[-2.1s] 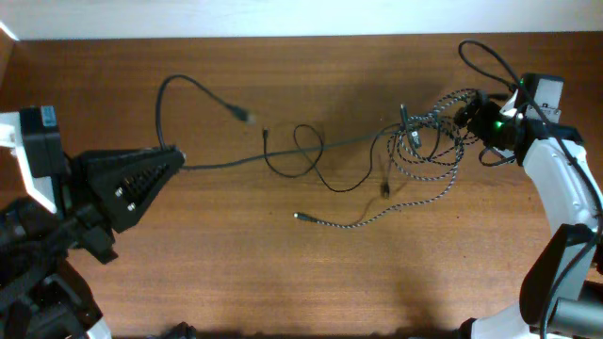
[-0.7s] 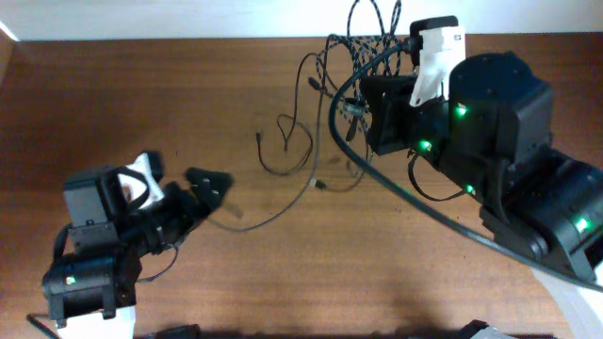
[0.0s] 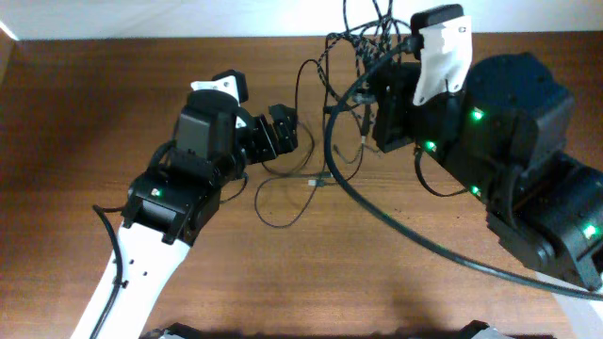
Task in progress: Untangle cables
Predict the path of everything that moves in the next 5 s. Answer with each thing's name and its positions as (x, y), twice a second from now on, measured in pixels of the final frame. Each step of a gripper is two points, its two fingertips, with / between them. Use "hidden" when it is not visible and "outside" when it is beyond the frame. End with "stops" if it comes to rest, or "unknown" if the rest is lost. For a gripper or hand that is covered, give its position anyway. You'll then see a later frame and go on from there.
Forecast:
black-and-white braided cable: (366, 62) (327, 129) (328, 135) (330, 137) (331, 137) (333, 136) (335, 135) (345, 147) (357, 162) (404, 172) (388, 175)
thin black USB cable: (309, 132) (292, 162) (295, 166) (297, 167) (291, 163) (284, 157) (276, 151) (269, 168) (262, 189) (264, 198) (274, 203)
thick black cable: (301, 174) (292, 197) (290, 200) (290, 200) (289, 199) (288, 197) (287, 196) (273, 217) (258, 241) (258, 249) (245, 233)
robot's left gripper: (250, 129)/(296, 114) (220, 159)/(249, 130) (252, 122)/(285, 152) (262, 104)/(297, 136) (281, 91)/(311, 112) (188, 133)/(188, 133) (190, 152)/(234, 161) (270, 116)/(270, 116) (185, 117)/(185, 117) (231, 103)/(231, 103) (232, 147)/(232, 147)
robot's right gripper: (373, 68)/(373, 67) (330, 156)/(330, 155) (340, 152)/(340, 152) (335, 157)/(335, 156) (330, 166)/(330, 166) (352, 148)/(352, 147) (352, 146)/(352, 145) (321, 169)/(321, 169) (459, 131)/(460, 131) (475, 129)/(475, 129) (448, 118)/(493, 130)

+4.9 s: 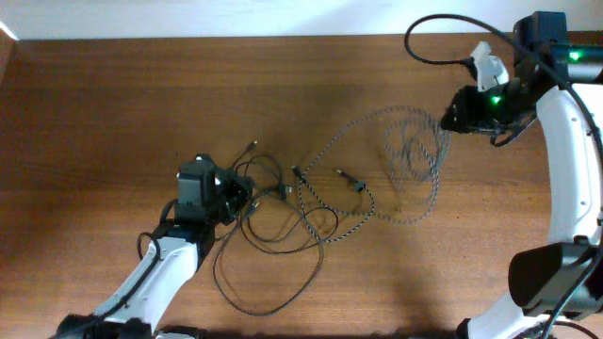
black-and-white braided cable: (388, 171) (388, 186) (388, 190) (441, 171) (420, 173) (386, 173) (386, 174) (377, 186) (356, 175) (332, 148) (364, 92)
thin black USB cable: (279, 205) (259, 196) (262, 193) (344, 153) (349, 148) (347, 158) (347, 158) (346, 162) (330, 170) (308, 178) (308, 176)
thick black cable: (268, 250) (184, 186) (188, 186) (509, 122) (389, 60) (429, 52) hidden hidden hidden hidden hidden
robot's left gripper: (252, 180)/(252, 180) (77, 162)/(77, 162) (93, 155)/(93, 155) (161, 226)/(184, 192) (169, 235)/(192, 200) (170, 239)/(193, 204) (170, 239)/(193, 204) (170, 245)/(194, 209) (170, 246)/(195, 210) (172, 246)/(196, 210) (221, 209)/(243, 181)
robot's right gripper: (440, 123)/(454, 124) (328, 180)/(345, 157) (282, 183)/(282, 183) outside (344, 22)/(344, 22) outside outside (409, 162)/(437, 153) (348, 134)/(363, 127) (348, 135)/(348, 135) (362, 75)/(362, 75)

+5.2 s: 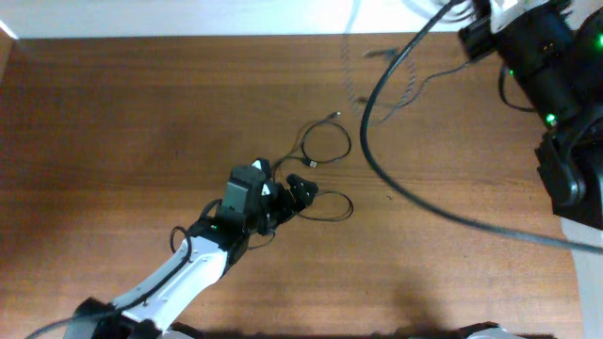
black-and-white braided cable: (391, 61) (561, 107) (560, 115) stops
thin black USB cable: (314, 171) (314, 171) (312, 171) (312, 171) (312, 171) (312, 171) (312, 175) (311, 181) (375, 98) (438, 96) (438, 96)
robot's left gripper: (288, 203)/(315, 182) (289, 215)/(317, 193) (283, 229)/(312, 206) (283, 229)/(312, 206) (281, 233)/(311, 209) (263, 240)/(295, 215) (261, 241)/(293, 215) (148, 229)/(193, 209) (134, 256)/(177, 228) (135, 259)/(179, 231) (135, 253)/(178, 225)
robot's right gripper: outside outside outside outside outside outside outside (280, 185)/(314, 165) (391, 84)/(391, 84) (445, 74)/(492, 73) outside

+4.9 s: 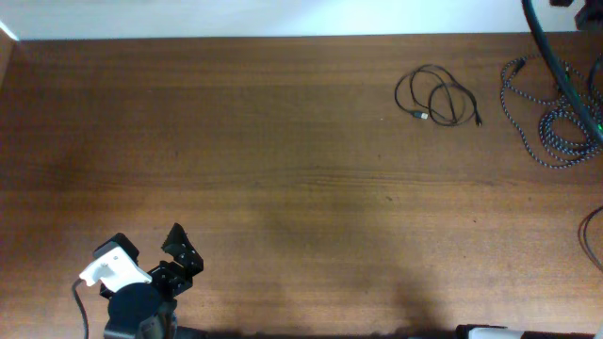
robot's left gripper: (135, 253)/(178, 225) (129, 264)/(168, 231) (141, 283)/(179, 249) (121, 213)/(155, 185) (131, 202)/(166, 180) (130, 229)/(162, 202) (142, 219)/(181, 198) (155, 209)/(206, 204) stops
robot's right gripper: outside (528, 71)/outside (552, 100)/outside (556, 98)/outside outside outside outside outside outside (505, 251)/(601, 238) (434, 205)/(483, 200)

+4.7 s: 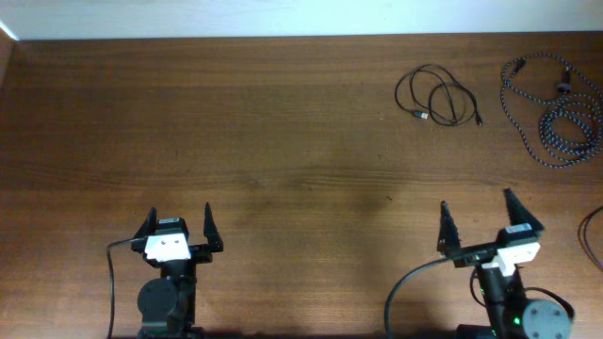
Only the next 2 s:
robot's right gripper: (447, 201)/(507, 190) (435, 205)/(485, 201) (435, 205)/(485, 201) (439, 204)/(489, 201) (448, 203)/(499, 203)

